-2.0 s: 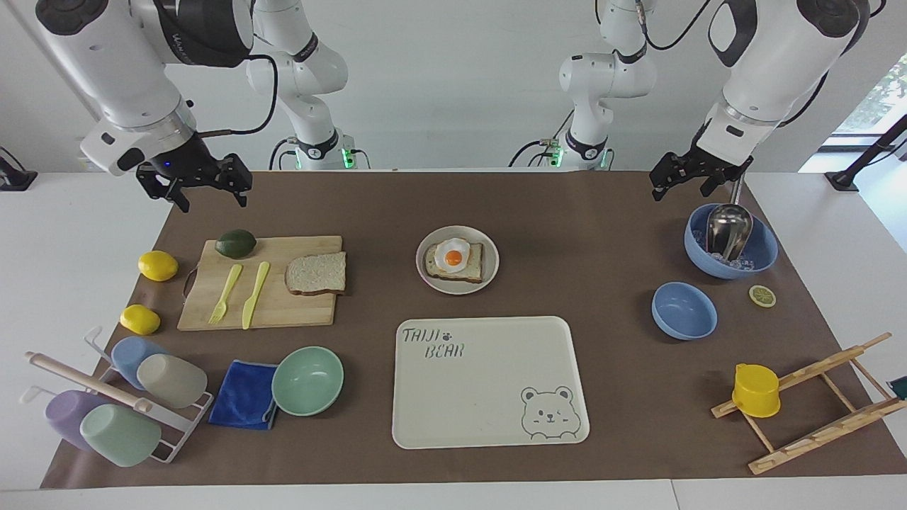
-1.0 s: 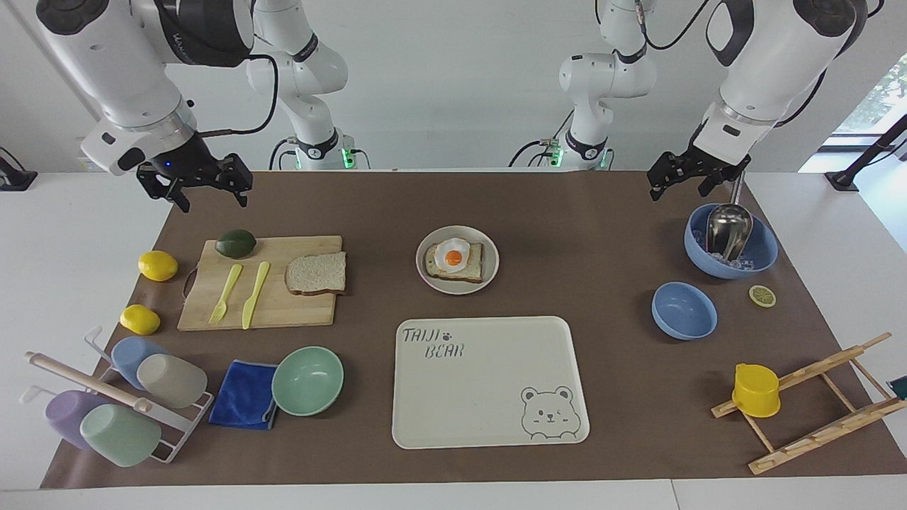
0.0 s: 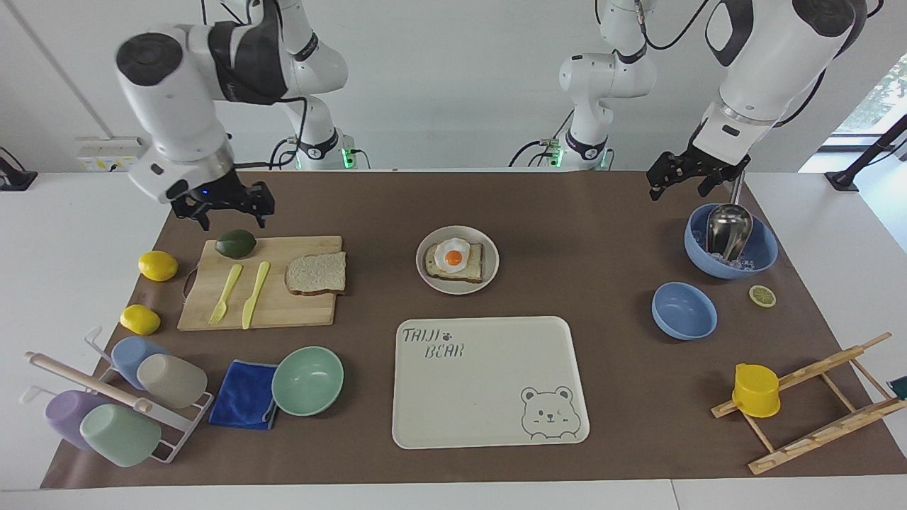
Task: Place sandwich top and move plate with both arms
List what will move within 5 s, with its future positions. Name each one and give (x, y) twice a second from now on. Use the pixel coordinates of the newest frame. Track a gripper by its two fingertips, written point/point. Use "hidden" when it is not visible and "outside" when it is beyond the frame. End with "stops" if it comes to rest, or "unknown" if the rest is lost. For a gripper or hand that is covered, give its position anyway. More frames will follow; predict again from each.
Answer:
plain bread slice: (316, 273) (316, 273) (316, 273) (316, 273) (316, 273) (316, 274) (314, 275) (315, 270) (336, 253) (389, 237) (437, 241)
robot's left gripper: (657, 196)/(701, 192) (657, 196)/(701, 192) (658, 196)/(702, 192) (659, 196)/(703, 192) (659, 196)/(703, 192) (659, 197)/(704, 193) (663, 197)/(707, 193) (663, 197)/(707, 193) (663, 197)/(707, 193) (672, 198)/(715, 192) (693, 198)/(734, 190)
robot's right gripper: (209, 226)/(261, 224) (319, 249)/(362, 251) (338, 265)/(375, 269) (320, 269)/(356, 274) (324, 271)/(351, 275) (325, 271)/(349, 274) (334, 271)/(340, 271) (333, 264)/(337, 265) (341, 242)/(344, 242) (405, 218)/(408, 218) (463, 230)/(466, 231)

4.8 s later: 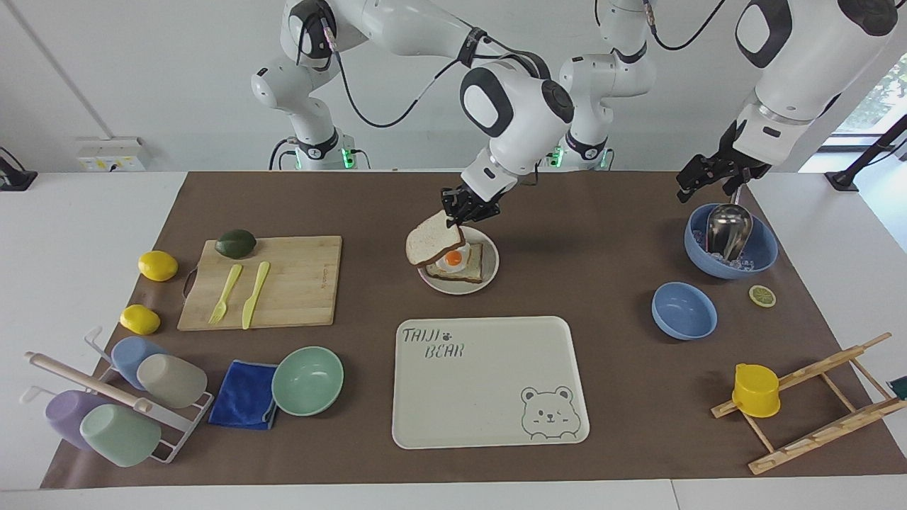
plain bread slice: (434, 238) (445, 247) (451, 255) stops
robot's left gripper: (685, 198)/(727, 191) (701, 198)/(741, 189) (701, 198)/(741, 189) (701, 198)/(741, 189) (701, 198)/(741, 189) (701, 198)/(741, 189) (702, 200)/(742, 192) (689, 210)/(728, 202) (636, 218)/(678, 215) (561, 235)/(601, 237) (514, 259)/(552, 263)
robot's right gripper: (450, 225)/(453, 226) (469, 233)/(473, 234) (467, 244)/(470, 245) (474, 249)/(478, 249) (477, 251)/(481, 252) (463, 250)/(489, 257) (460, 248)/(489, 255) (389, 243)/(433, 249) (291, 228)/(340, 231) (222, 182)/(272, 183) (214, 174)/(264, 171)

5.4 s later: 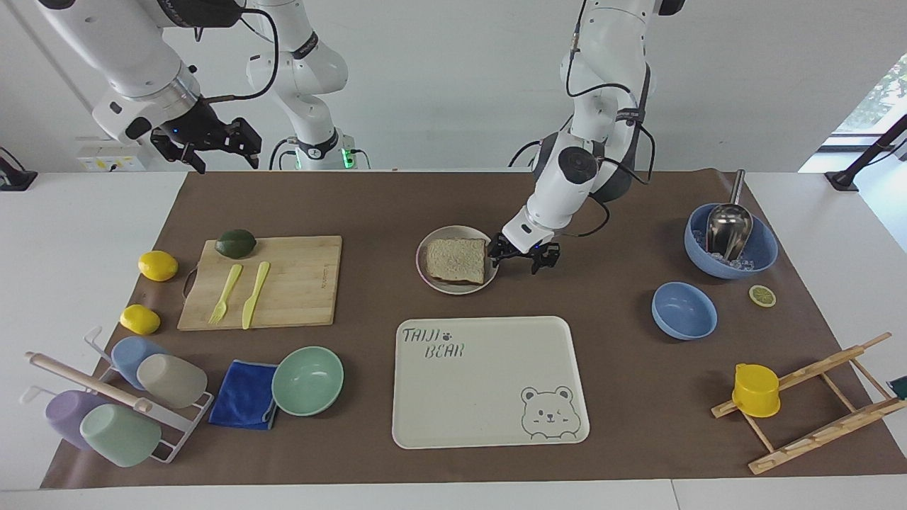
plain bread slice: (456, 259) (456, 259) (457, 260) (459, 264) (460, 270) (469, 288) (480, 332) (488, 368) (493, 383) stops
round white plate: (456, 259) (456, 259) (457, 260) (459, 263) (460, 268) (467, 284) (476, 326) (482, 363) (487, 380) stops
bread slice with fried egg: (453, 261) (453, 261) (455, 262) (457, 265) (458, 271) (464, 288) (474, 331) (481, 367) (486, 383) stops
robot's left gripper: (495, 265)/(530, 271) (493, 270)/(525, 276) (492, 271)/(519, 276) (495, 271)/(497, 271) (495, 271)/(497, 271) (508, 279)/(509, 279) (517, 321)/(519, 321) (528, 356)/(529, 356) (529, 368)/(530, 368) (522, 368)/(539, 365) (524, 355)/(557, 350)
robot's right gripper: (204, 170)/(254, 166) (195, 176)/(244, 172) (182, 177)/(232, 172) stops

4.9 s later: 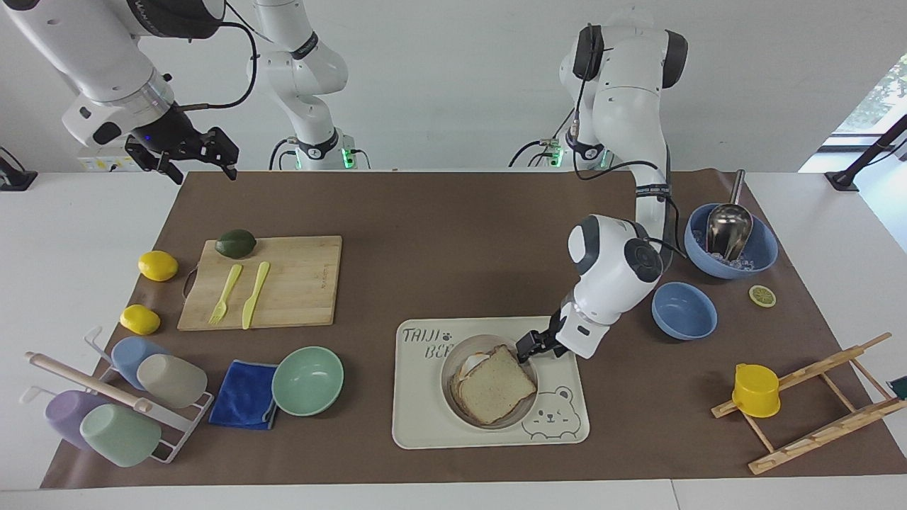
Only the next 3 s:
robot's left gripper: (521, 359)/(555, 354) (555, 333)/(590, 327) (602, 286)/(643, 280) (633, 233)/(677, 229) (651, 188)/(695, 187) (646, 197)/(691, 195) (654, 182)/(702, 180)

